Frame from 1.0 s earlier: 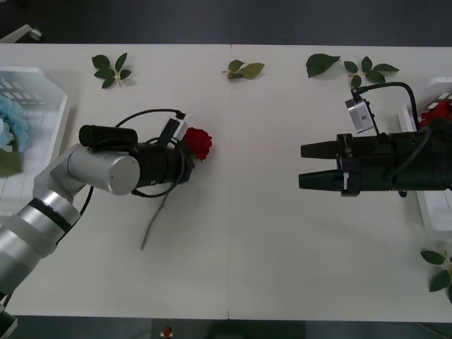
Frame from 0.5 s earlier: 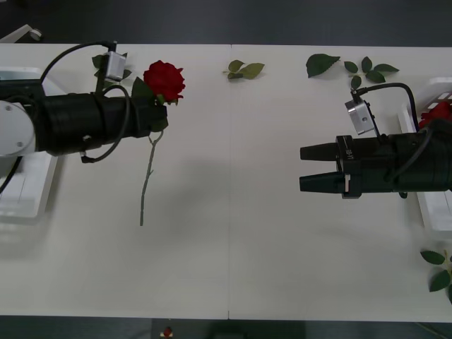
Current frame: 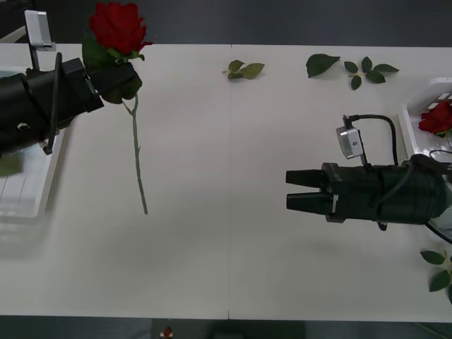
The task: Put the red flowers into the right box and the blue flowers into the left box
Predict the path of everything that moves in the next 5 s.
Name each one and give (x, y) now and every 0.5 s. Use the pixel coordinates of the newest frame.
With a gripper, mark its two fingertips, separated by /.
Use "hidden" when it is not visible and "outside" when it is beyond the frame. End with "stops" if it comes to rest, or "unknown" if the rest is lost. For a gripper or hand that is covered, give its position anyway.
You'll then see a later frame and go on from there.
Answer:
red rose with long stem: (123, 79) (189, 97) (233, 109) (244, 112) (245, 113) (246, 114) (269, 110) (395, 88) hidden hidden hidden
robot's left gripper: (130, 68)/(130, 68) (197, 81)/(197, 81) (253, 106)/(253, 106) (257, 106)/(257, 106) (257, 106)/(256, 106) (244, 105)/(229, 106) (124, 143)/(117, 136) (79, 145)/(66, 135) (108, 161)/(102, 148) (127, 161)/(125, 145) (119, 151)/(116, 138)
robot's right gripper: (287, 198)/(286, 177) (240, 179)/(240, 164) (212, 169)/(224, 151) (208, 187)/(223, 166) (216, 174)/(219, 170) (215, 175)/(215, 175) (239, 169)/(240, 169) (411, 142)/(411, 141) outside outside outside

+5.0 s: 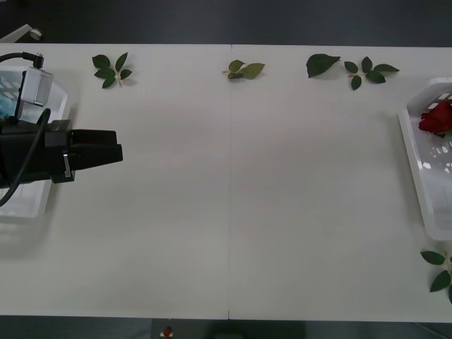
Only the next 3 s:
robot's right gripper: outside outside (426, 143)/(426, 130) (331, 149)/(324, 131) (307, 126)/(301, 110) stops

